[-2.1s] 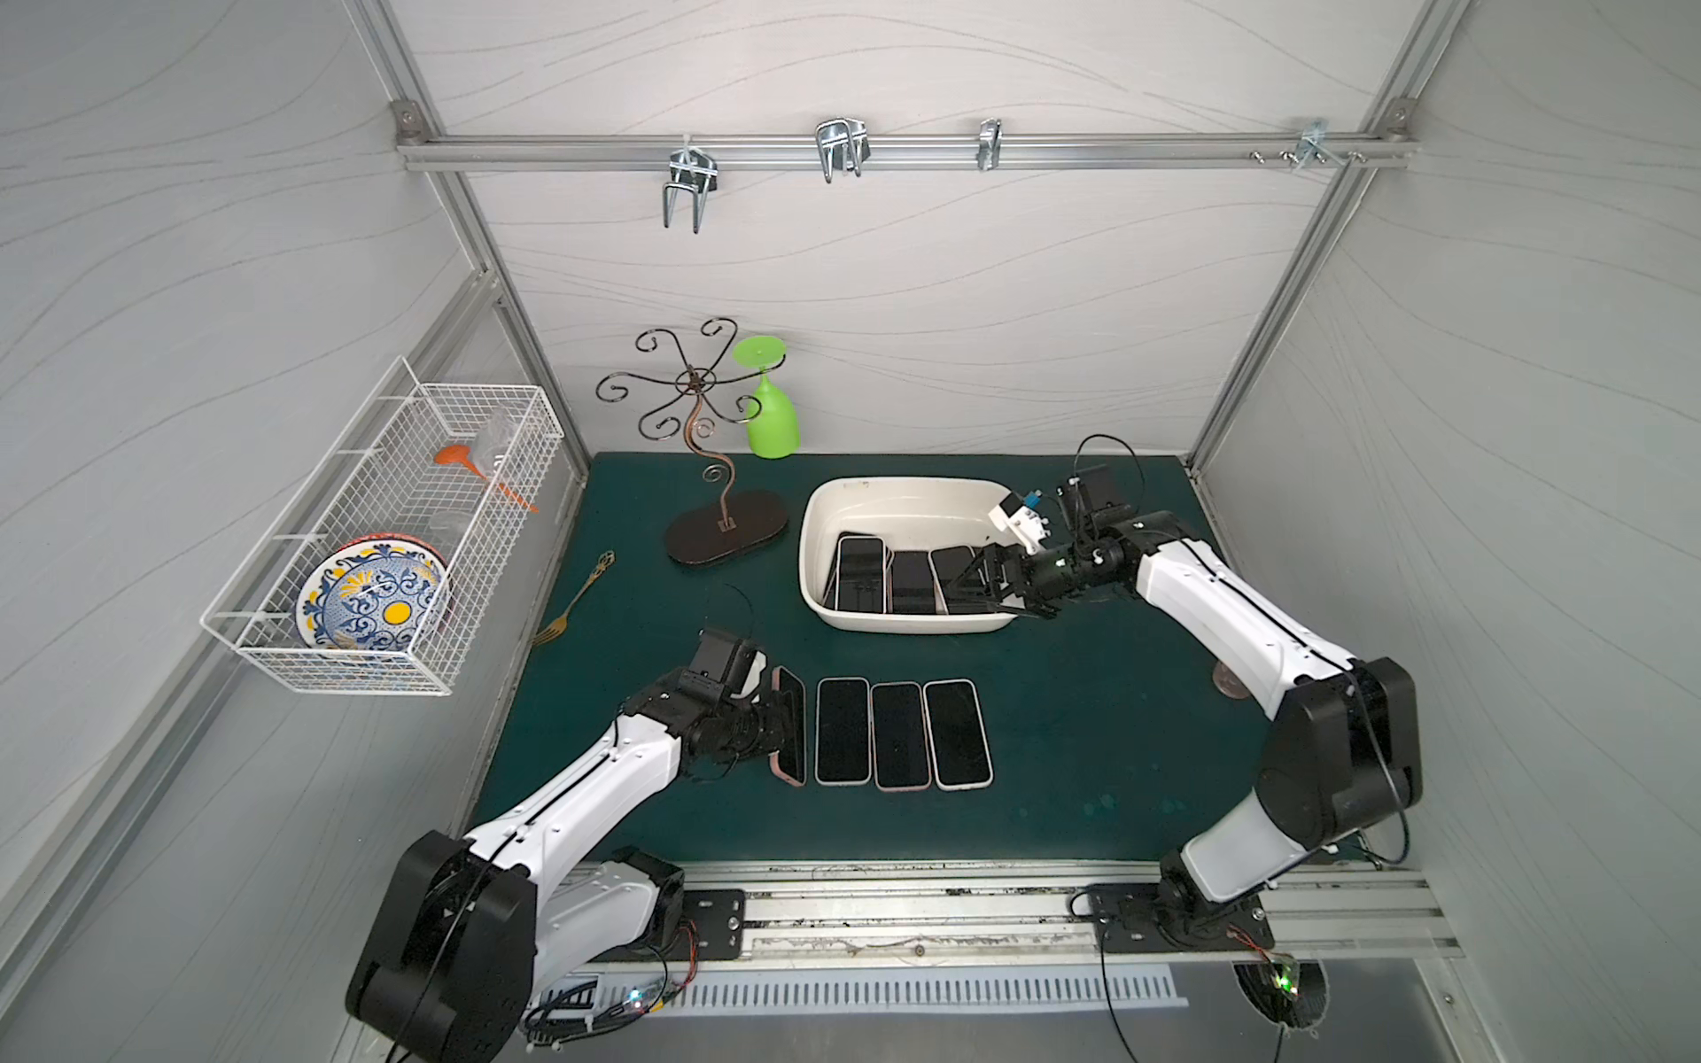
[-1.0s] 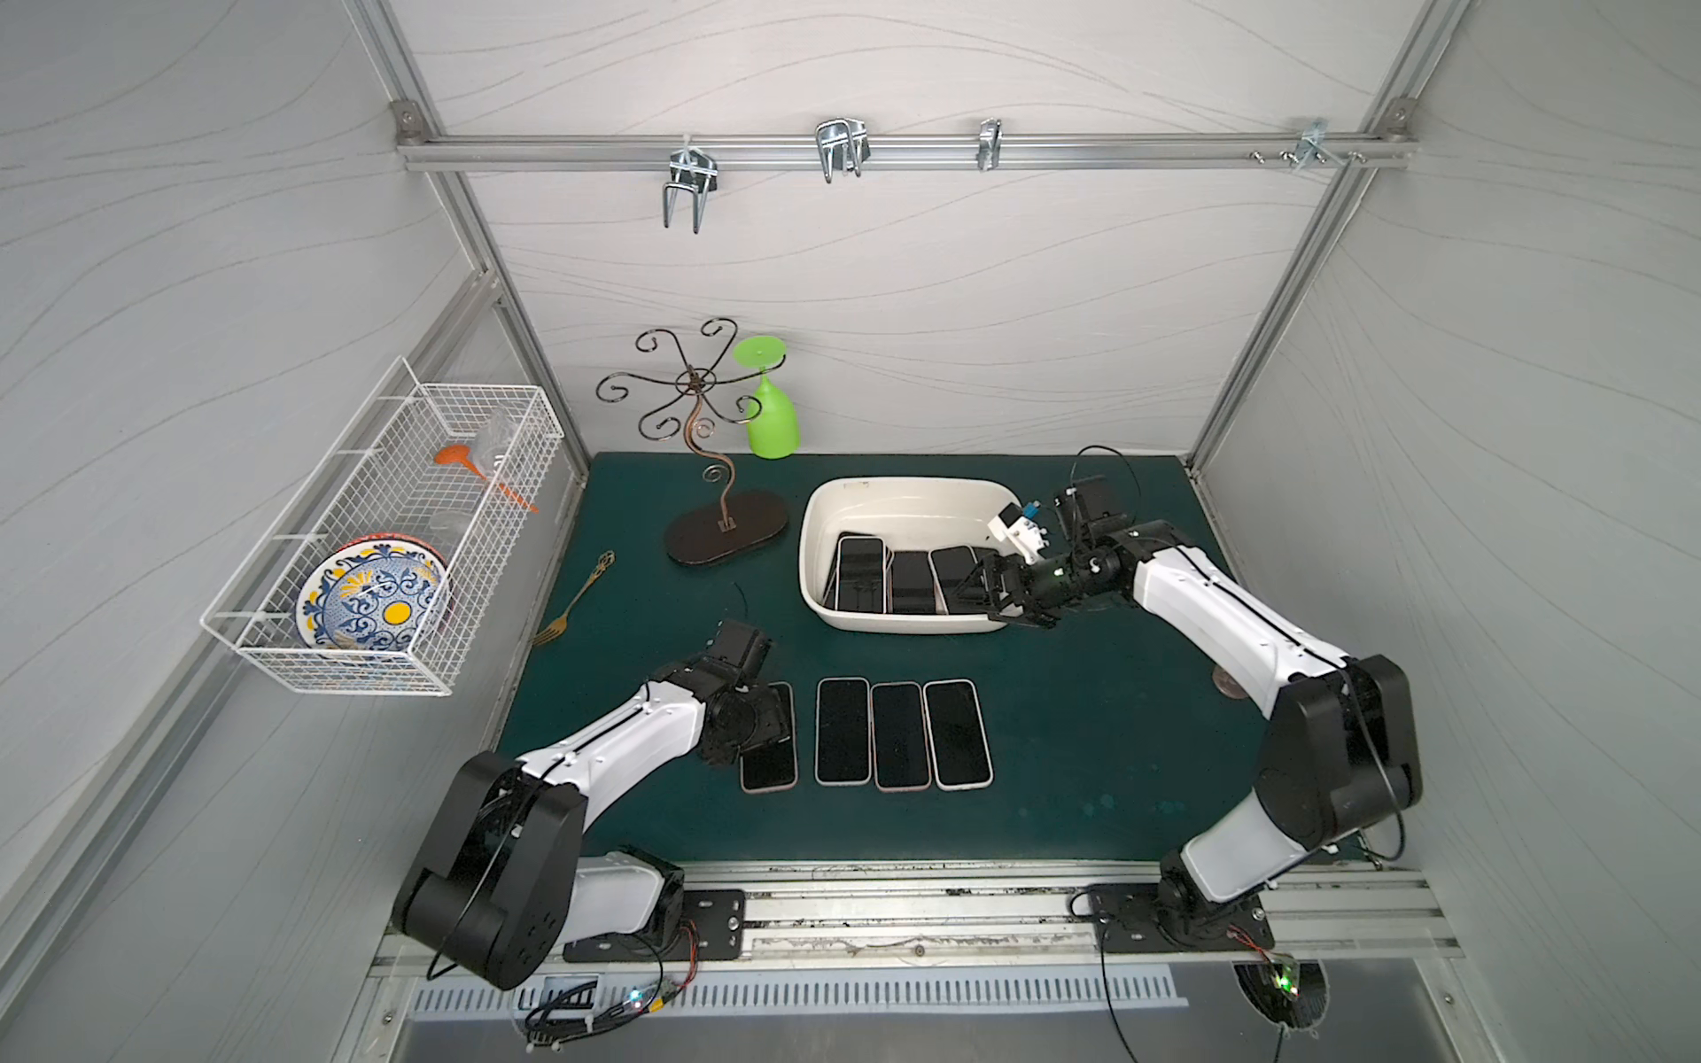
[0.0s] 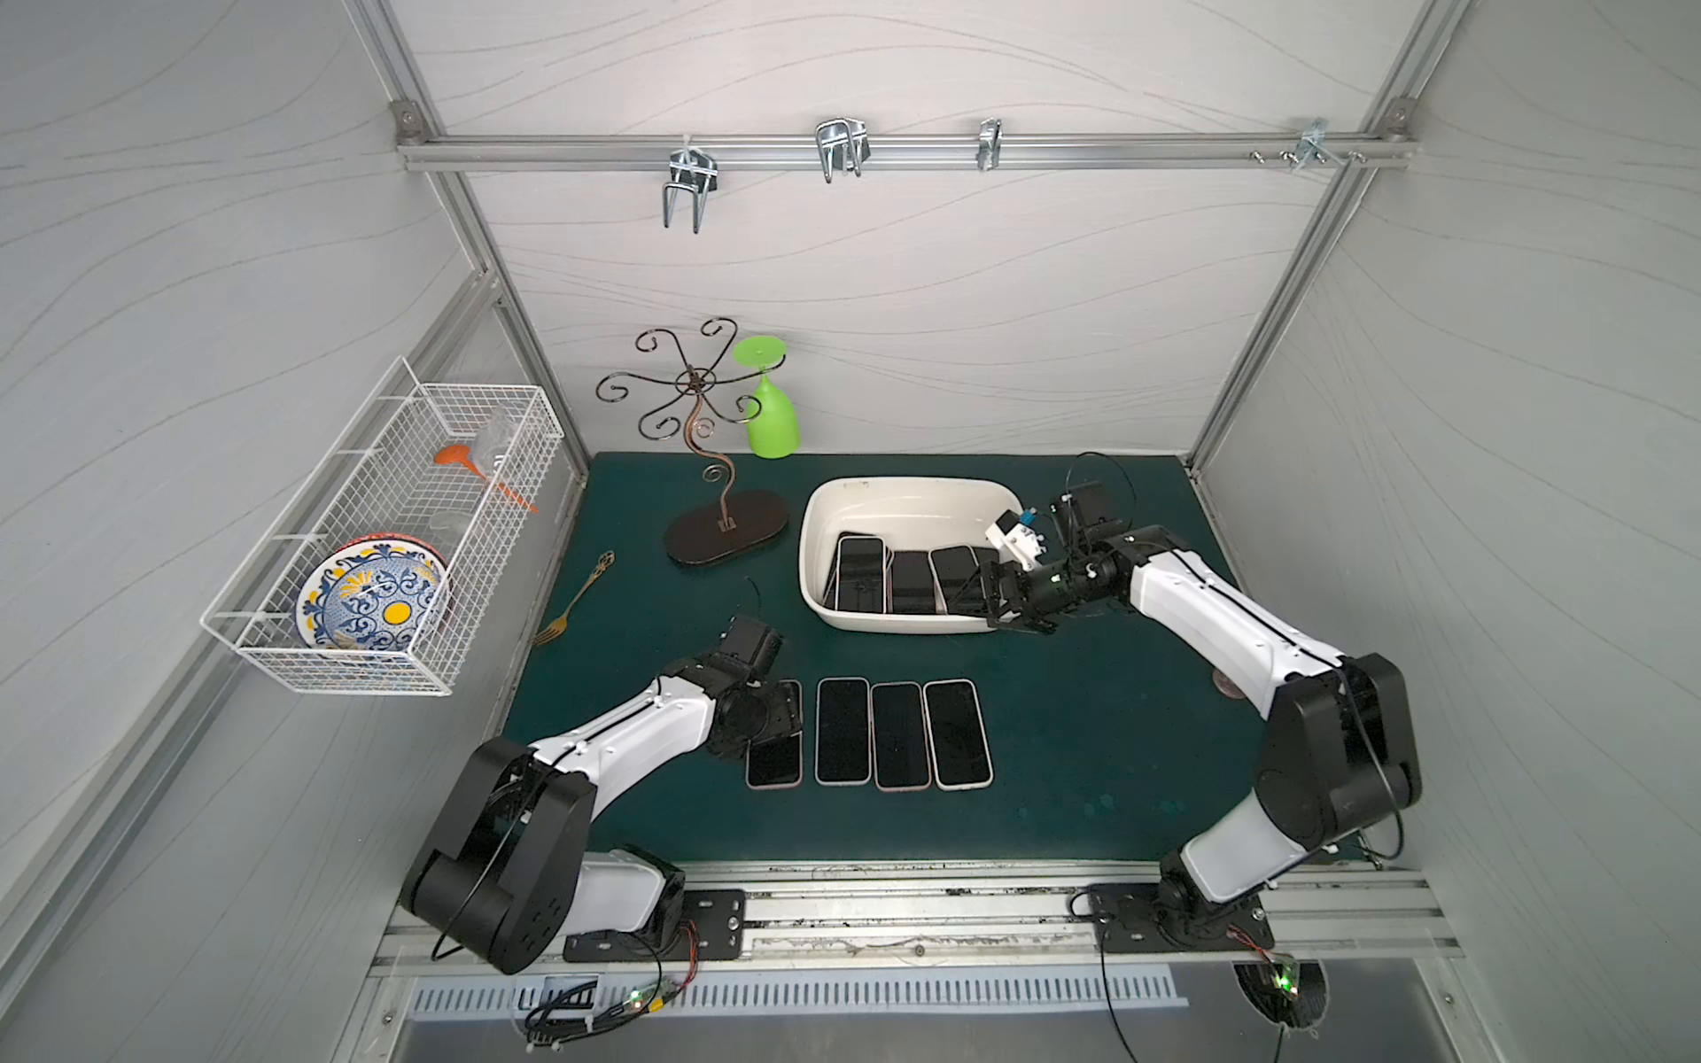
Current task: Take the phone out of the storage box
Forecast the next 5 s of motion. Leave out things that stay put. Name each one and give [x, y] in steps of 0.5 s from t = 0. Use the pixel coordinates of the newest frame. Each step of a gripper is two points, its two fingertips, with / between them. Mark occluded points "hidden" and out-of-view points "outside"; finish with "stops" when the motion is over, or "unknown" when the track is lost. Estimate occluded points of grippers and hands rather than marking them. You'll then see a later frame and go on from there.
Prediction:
black smartphone with white rim: [960, 579] [960, 579] [960, 579] [960, 579] [960, 579] [960, 574] [962, 553] [949, 549] [941, 577] [929, 589] [897, 613]
left gripper: [789, 720]/[771, 741] [803, 711]/[784, 737] [810, 654]/[808, 689] [809, 632]/[813, 671] [808, 629]/[813, 666] [812, 623]/[817, 660] [829, 609]/[829, 643] [901, 581]/[904, 619] [933, 569]/[933, 601] [933, 574]/[930, 597] [892, 611]/[889, 627]
right gripper: [983, 577]/[994, 622] [959, 566]/[978, 600] [935, 561]/[986, 572] [926, 563]/[987, 568] [926, 569]/[983, 571] [931, 563]/[984, 561] [933, 534]/[986, 531] [919, 526]/[971, 524] [909, 547]/[957, 545] [903, 550]/[951, 551] [898, 549]/[946, 564]

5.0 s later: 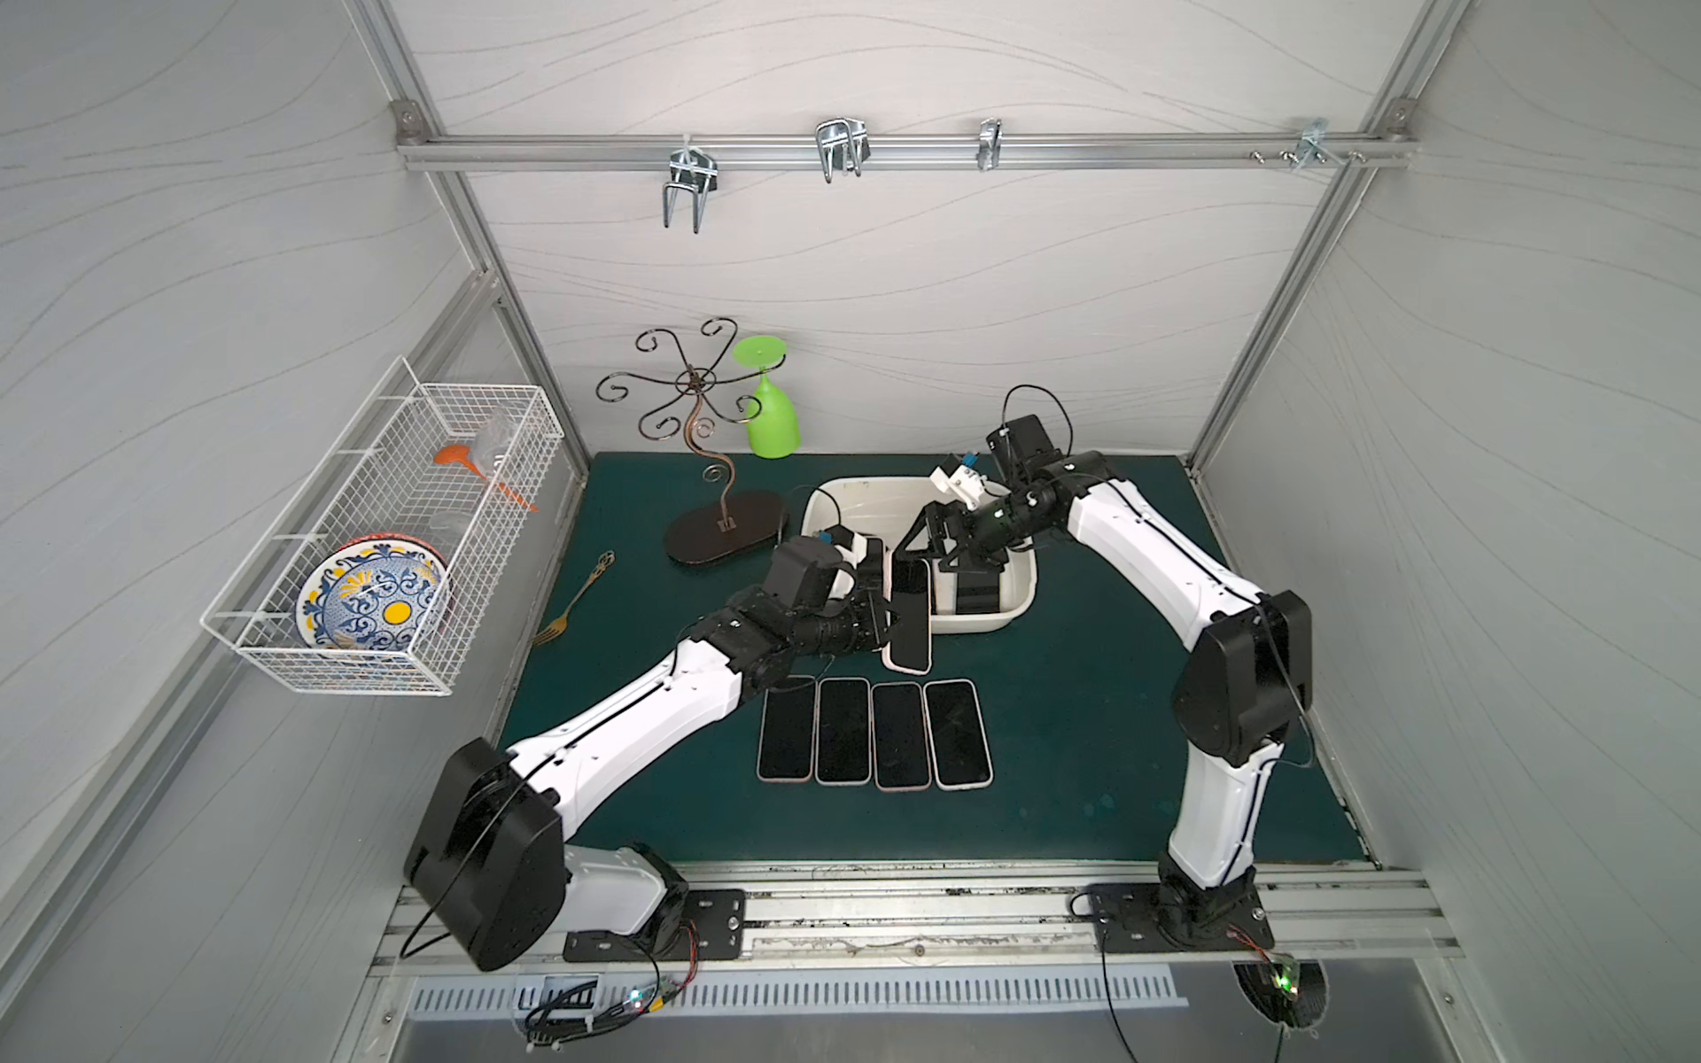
black smartphone with white rim: [906, 611] [777, 640] [729, 679] [733, 708] [732, 714] stops
left gripper: [901, 609]/[898, 625] [776, 643]/[770, 658] [742, 681]/[729, 692] [747, 702]/[731, 716] [747, 709]/[731, 721] [743, 709]/[724, 723] [739, 700]/[718, 719] [746, 685]/[723, 709] [761, 683]/[735, 708] [768, 687]/[743, 712] [795, 599]/[785, 634]
right gripper: [896, 550]/[944, 566] [931, 535]/[979, 549] [935, 561]/[983, 574] [933, 561]/[981, 574] [933, 564]/[981, 578] [933, 570]/[981, 584] [933, 575]/[981, 589] [933, 577]/[981, 590] [931, 578]/[979, 590] [922, 574]/[970, 583] [945, 560]/[992, 577]

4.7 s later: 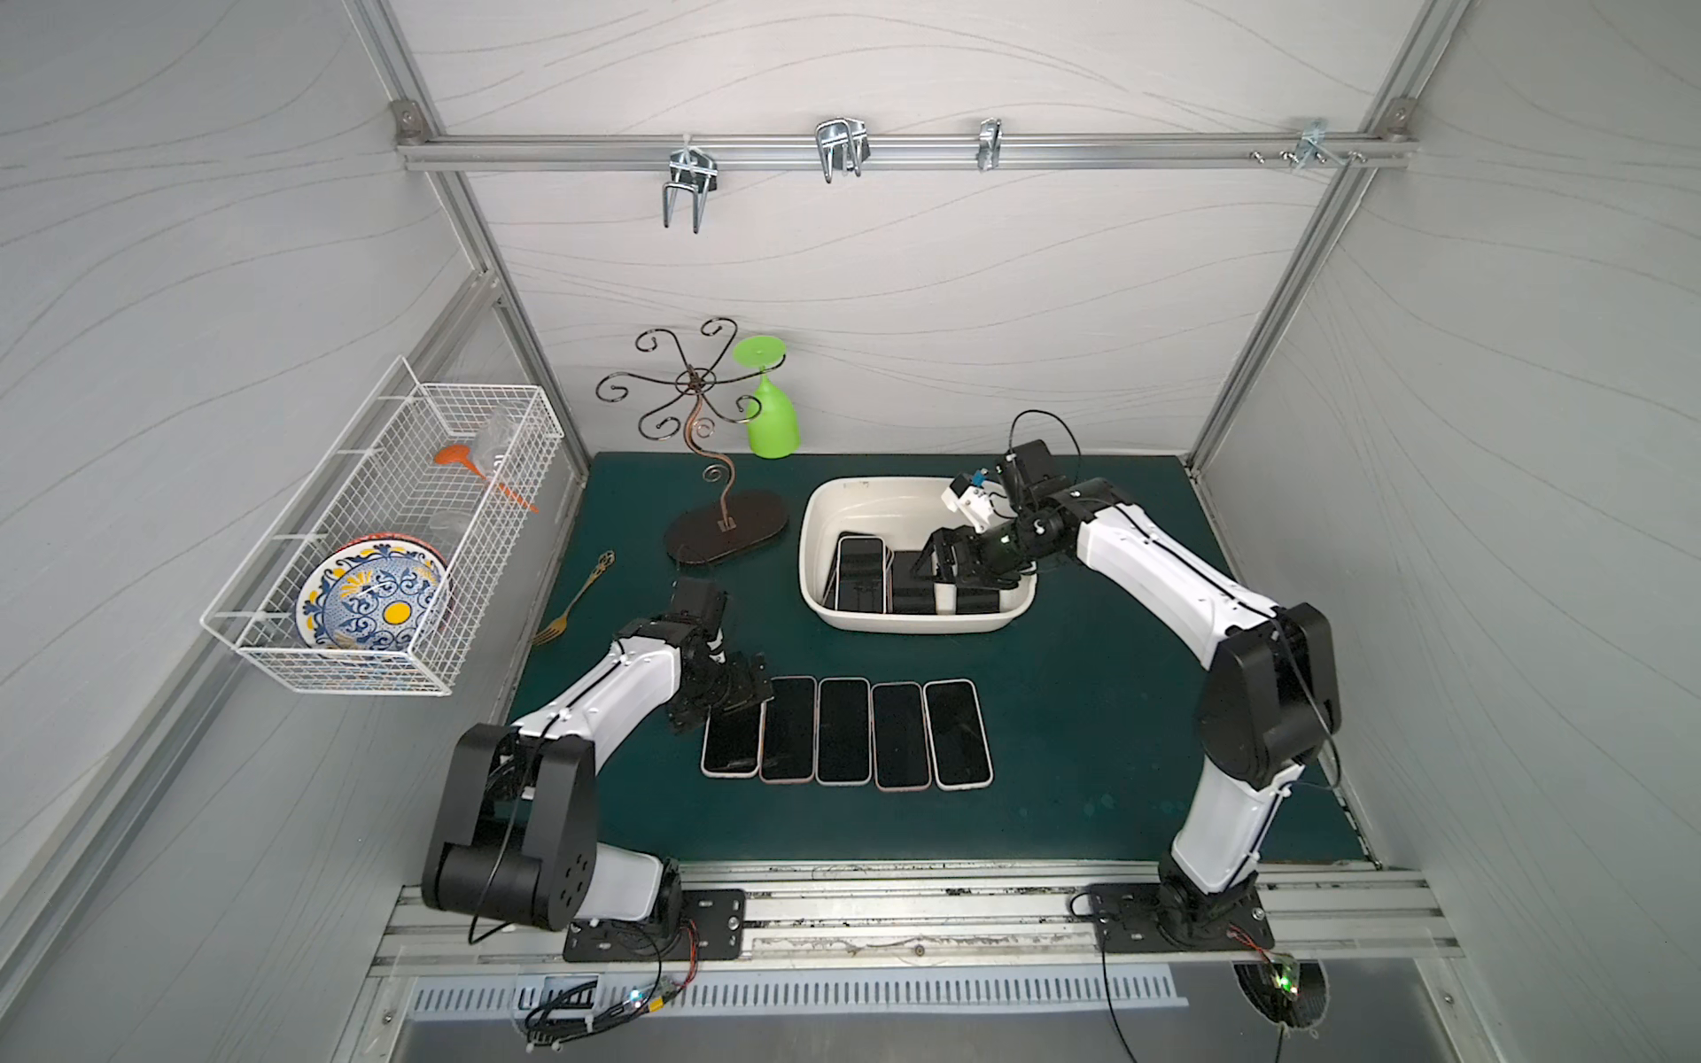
black smartphone with white rim: [858, 574] [858, 574] [858, 574] [858, 574] [858, 574] [858, 574] [858, 567] [860, 560] [866, 569] [873, 570] [926, 575]
left gripper: [768, 686]/[744, 712] [819, 524]/[821, 566] [863, 550]/[833, 569] [898, 574]/[842, 574] [894, 582]/[839, 581] [889, 584]/[836, 581] [888, 573]/[833, 571] [890, 564]/[833, 562] [895, 569]/[837, 569] [900, 569]/[844, 570] [904, 532]/[887, 555]
right gripper: [914, 569]/[962, 577] [973, 553]/[1018, 577] [985, 556]/[1028, 580] [994, 558]/[1037, 582] [993, 558]/[1035, 582] [991, 558]/[1034, 582] [986, 555]/[1029, 578] [952, 537]/[989, 561] [901, 520]/[924, 547] [885, 534]/[899, 553] [941, 543]/[950, 556]

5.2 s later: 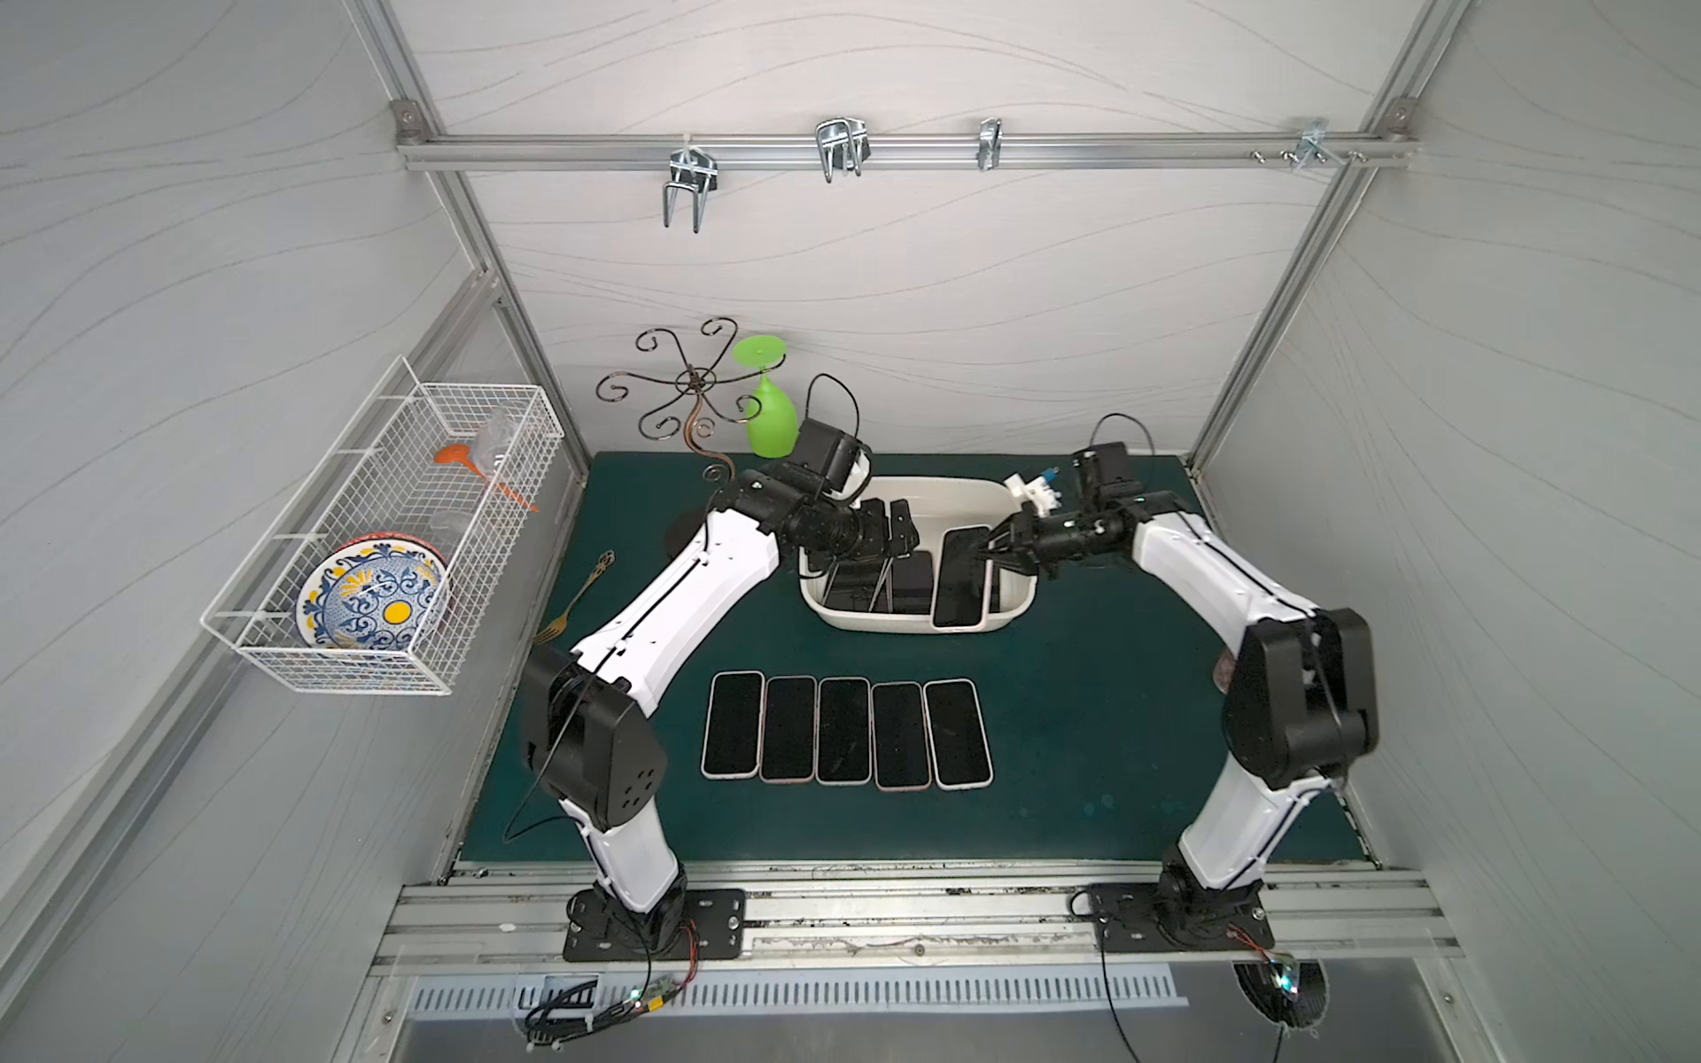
black smartphone with white rim: [960, 577] [1005, 676] [1020, 715] stops
left gripper: [906, 508]/[914, 545] [872, 502]/[888, 541] [852, 504]/[874, 543] [848, 508]/[872, 545] [849, 509]/[873, 547] [853, 516]/[877, 553] [864, 529]/[877, 569] [858, 524]/[874, 561] [857, 529]/[871, 568] stops
right gripper: [978, 545]/[986, 558] [1016, 636]/[1024, 649] [1028, 672]/[1036, 686] [1023, 672]/[1031, 686] [1011, 672]/[1027, 690] [999, 667]/[1029, 691] [1018, 632]/[1055, 654] [967, 529]/[1015, 542] [954, 548]/[1011, 555] [943, 566]/[1006, 569] [948, 571]/[1002, 574]

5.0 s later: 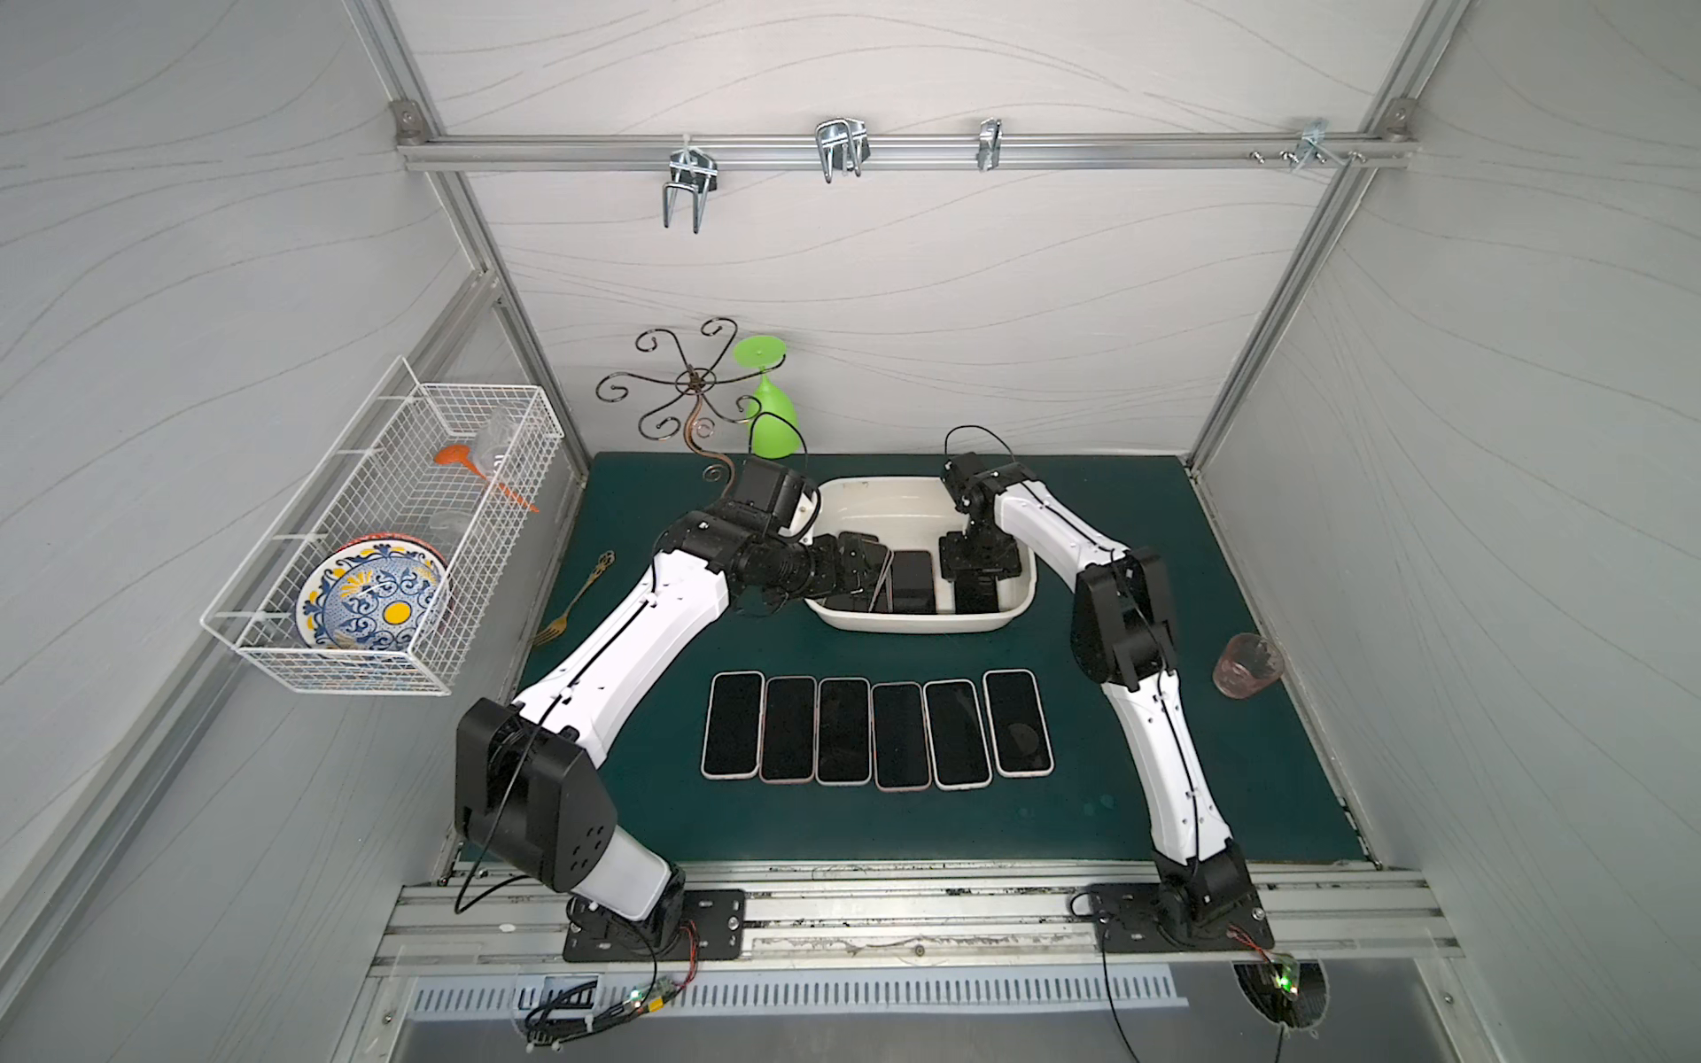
black smartphone: [975, 579] [978, 574] [966, 562] [955, 560] [947, 567] [939, 569] [927, 571] [848, 564] [778, 573] [767, 591] [782, 609]
left gripper: [856, 539]/[869, 579] [862, 548]/[874, 586] [884, 568]/[892, 603] [915, 573]/[919, 605] [946, 565]/[946, 593] [944, 569]/[942, 587] [932, 571]/[929, 587] [843, 569]/[837, 585] [773, 573]/[767, 586] [764, 591]/[758, 604] [777, 609]/[772, 622]
right gripper: [949, 571]/[1002, 574] [949, 560]/[1005, 563] [940, 548]/[994, 551] [931, 543]/[983, 548] [923, 545]/[971, 554] [917, 547]/[966, 560] [914, 543]/[963, 563] [981, 488]/[1015, 523] [981, 519]/[1018, 550] [983, 529]/[1023, 556] [976, 534]/[1016, 560]

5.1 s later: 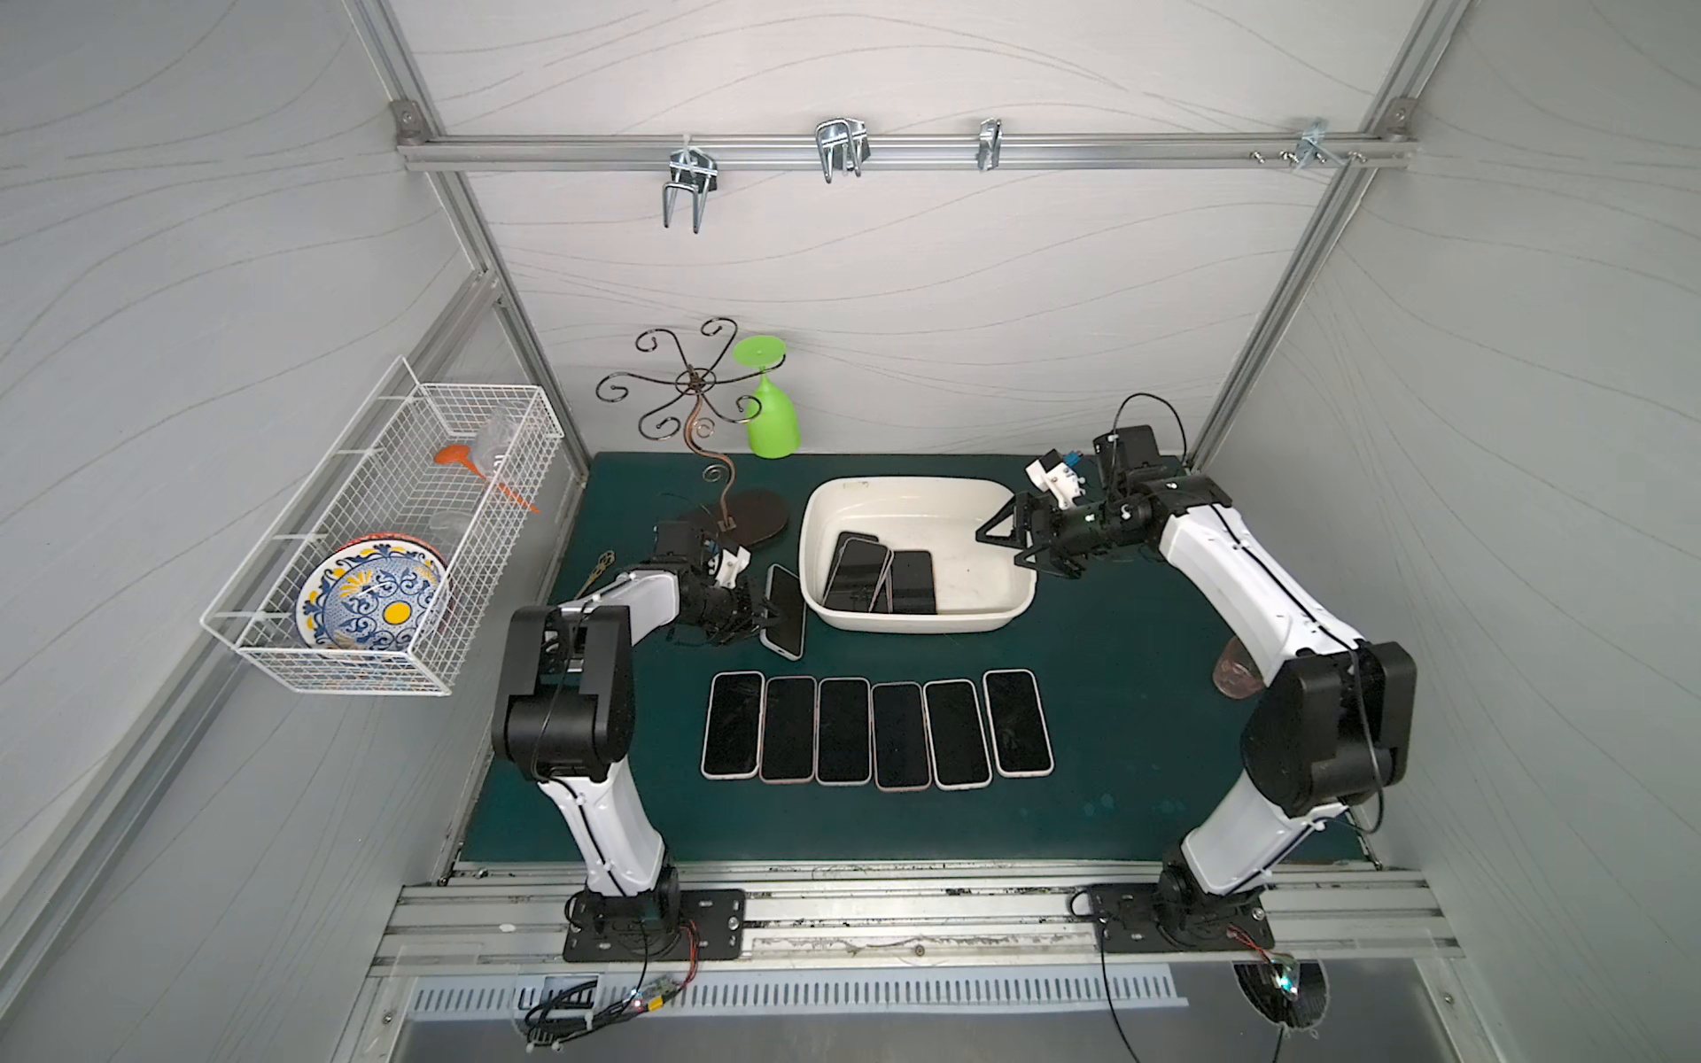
left gripper: [779, 611]/[773, 625] [787, 619]/[779, 635] [784, 609]/[773, 635] [757, 590]/[744, 617] [763, 571]/[755, 601] [771, 569]/[765, 598] [784, 561]/[779, 590] [784, 532]/[774, 561] [767, 507]/[761, 538] stops
right gripper: [975, 534]/[1015, 561] [975, 534]/[1015, 561] [975, 542]/[1015, 566] [970, 550]/[1013, 574] [970, 553]/[1013, 577] [970, 555]/[1013, 577] [970, 561]/[1013, 582] [950, 554]/[999, 569] [904, 553]/[956, 564] [886, 566]/[942, 573] [882, 574]/[938, 579]

